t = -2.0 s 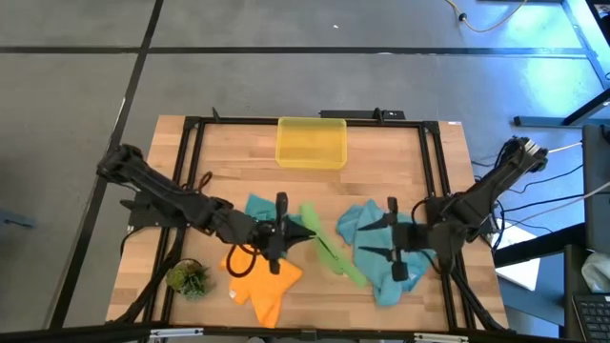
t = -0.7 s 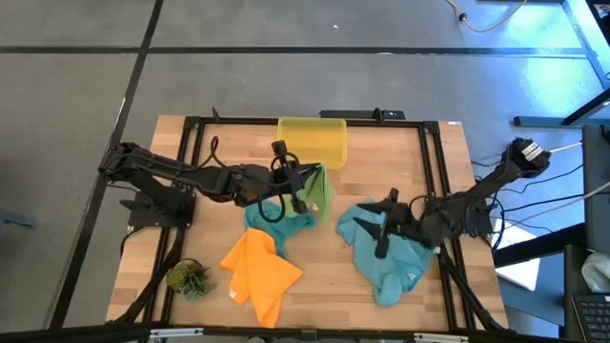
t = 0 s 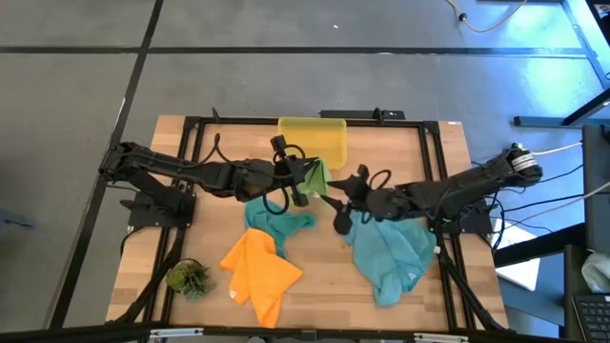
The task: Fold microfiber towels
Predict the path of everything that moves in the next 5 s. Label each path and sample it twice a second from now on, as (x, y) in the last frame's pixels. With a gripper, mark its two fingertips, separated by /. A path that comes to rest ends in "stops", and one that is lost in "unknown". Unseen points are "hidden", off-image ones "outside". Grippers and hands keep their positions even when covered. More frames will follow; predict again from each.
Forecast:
green towel: (312, 184) (313, 183) (323, 176) (336, 167) (327, 168) (320, 175) (329, 210) (336, 238) (334, 243) stops
orange towel: (261, 274) (261, 274) (261, 274) (261, 274) (261, 274) (261, 274) (261, 274) (261, 274) (253, 269) (231, 253) (232, 253)
dark teal towel: (273, 223) (273, 223) (273, 223) (273, 223) (273, 223) (273, 223) (273, 223) (273, 223) (272, 219) (268, 212) (268, 212)
robot's left gripper: (318, 159)/(318, 159) (318, 160)/(318, 160) (315, 164)/(315, 164) (313, 143)/(313, 143) (301, 147)/(301, 147) (295, 156)/(295, 156) (296, 223)/(296, 223) (292, 274)/(292, 274) (274, 256)/(274, 256) (270, 229)/(270, 229) (289, 225)/(289, 225)
robot's right gripper: (320, 196)/(326, 184) (322, 188)/(327, 180) (346, 176)/(346, 176) (355, 157)/(355, 157) (347, 165)/(347, 165) (346, 163)/(346, 163) (352, 219)/(352, 219) (352, 279)/(352, 279) stops

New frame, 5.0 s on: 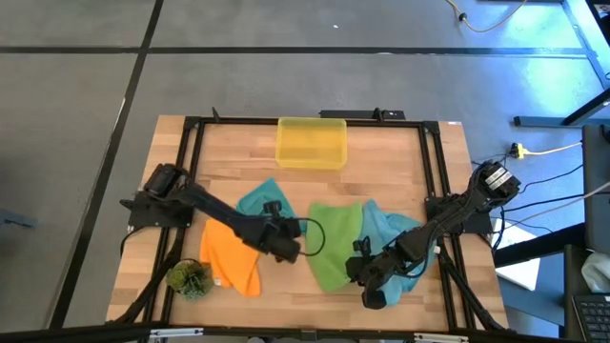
green towel: (334, 243) (333, 243) (332, 241) (331, 239) (331, 238) (331, 238) (330, 243) (330, 249) (330, 255) (333, 263) (334, 261)
dark teal towel: (268, 212) (260, 202) (255, 197) stops
light blue towel: (387, 248) (387, 248) (387, 248) (387, 248) (387, 248) (387, 248) (387, 248) (387, 248) (387, 248) (389, 246) (396, 235)
robot's left gripper: (289, 225)/(289, 225) (240, 195)/(240, 195) (299, 241)/(299, 241) (312, 286)/(311, 290) (317, 274)/(313, 283) (321, 268)/(318, 277) (316, 277)/(316, 277) (297, 275)/(297, 275) (288, 282)/(288, 282) (301, 279)/(301, 279) (313, 268)/(313, 268)
robot's right gripper: (350, 282)/(350, 282) (349, 282)/(349, 282) (344, 277)/(344, 276) (341, 271)/(341, 271) (342, 272)/(342, 272) (342, 273)/(342, 272) (342, 272)/(342, 272) (339, 282)/(338, 282) (346, 299)/(344, 290) (376, 278)/(377, 268) (401, 240)/(402, 239)

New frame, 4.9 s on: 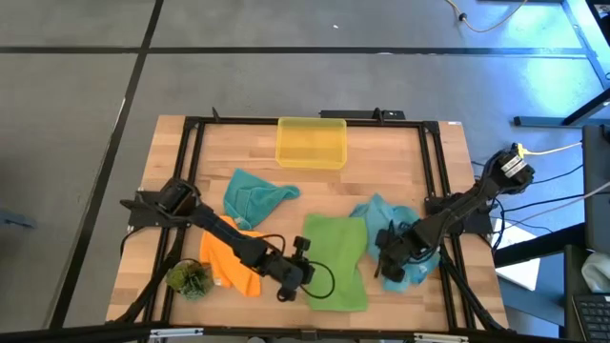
green towel: (335, 262) (330, 259) (323, 259) (322, 259) (322, 259) (322, 259) (322, 259) (322, 259) (322, 259) (326, 249) (332, 236)
light blue towel: (396, 238) (400, 224) (392, 230) stops
robot's left gripper: (314, 271)/(314, 271) (303, 256)/(303, 256) (300, 257)/(300, 257) (298, 260)/(298, 260) (294, 281)/(294, 281) (293, 310)/(292, 310) (297, 294)/(291, 302) (298, 286)/(292, 291) (301, 281)/(298, 284) (313, 277)/(313, 277) (328, 230)/(328, 230)
robot's right gripper: (393, 254)/(394, 252) (390, 234)/(391, 232) (384, 233)/(385, 230) (399, 220)/(401, 217) (380, 238)/(383, 222) (363, 278)/(360, 258) (360, 280)/(357, 260) (359, 277)/(357, 258) (359, 276)/(357, 257) stops

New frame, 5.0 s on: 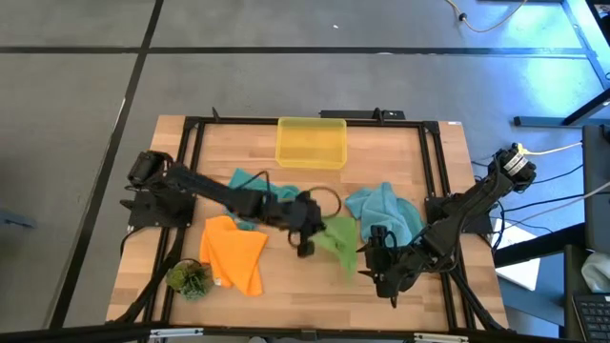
green towel: (332, 236) (329, 229) (329, 229) (328, 228) (328, 227) (327, 227) (326, 227) (328, 231) (331, 222) (329, 210) (328, 198)
robot's left gripper: (328, 230)/(328, 230) (327, 213)/(327, 213) (327, 213)/(327, 213) (327, 212)/(327, 212) (328, 210)/(328, 210) (328, 210)/(328, 210) (326, 223)/(326, 223) (318, 226)/(315, 235) (330, 238)/(328, 248) (344, 237)/(345, 247) (340, 208)/(345, 220)
robot's right gripper: (359, 272)/(358, 253) (359, 289)/(358, 271) (346, 267)/(352, 253) (343, 256)/(350, 242) (330, 240)/(338, 227) (338, 236)/(340, 232) (347, 231)/(347, 231) (351, 218)/(351, 218) (344, 201)/(345, 201) (342, 185)/(343, 185) (337, 168)/(337, 168)

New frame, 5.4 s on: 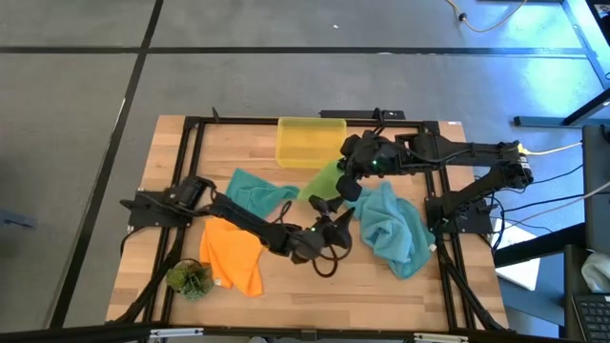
green towel: (327, 189) (324, 188) (323, 193) (329, 198) (336, 198) (337, 185) (323, 201) (327, 240) (341, 258) (344, 262) (344, 263)
robot's left gripper: (348, 196)/(354, 208) (331, 179)/(341, 187) (331, 187)/(337, 193) (321, 189)/(321, 189) (317, 178)/(317, 178) (318, 160)/(318, 160) (302, 184)/(302, 184) (294, 254)/(294, 254) (300, 270)/(300, 270) (303, 253)/(303, 260) (296, 250)/(298, 259)
robot's right gripper: (335, 165)/(335, 165) (334, 166)/(335, 166) (342, 181)/(342, 180) (348, 189)/(348, 188) (359, 194)/(359, 193) (367, 182)/(367, 181) (354, 194)/(354, 194) (353, 257)/(353, 257) (373, 286)/(373, 286) (383, 296)/(379, 282) (381, 291)/(378, 277)

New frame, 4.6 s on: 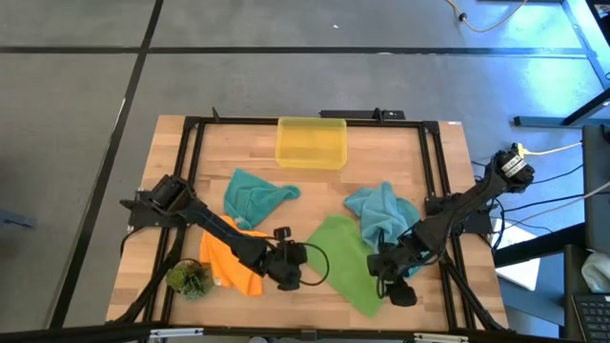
green towel: (345, 263) (344, 263) (346, 263) (347, 262) (339, 258) (323, 252) (321, 253) (319, 255) (321, 256) (325, 255) (327, 254)
light blue towel: (392, 229) (392, 229) (392, 229) (395, 218) (400, 202) (403, 193) stops
robot's left gripper: (300, 252)/(302, 260) (294, 247)/(297, 256) (303, 261)/(303, 270) (309, 252)/(310, 261) (285, 243)/(286, 252) (297, 252)/(297, 262) (308, 273)/(308, 282) (304, 279)/(303, 288) (307, 280)/(306, 290) (324, 284)/(321, 294) (350, 298)/(346, 307)
robot's right gripper: (386, 296)/(382, 281) (381, 291)/(378, 277) (385, 283)/(382, 269) (397, 254)/(399, 242) (407, 226)/(411, 214) (378, 254)/(377, 240) (371, 265)/(370, 251) (368, 265)/(368, 251) (374, 259)/(373, 245) (372, 255)/(371, 242) (372, 251)/(371, 237)

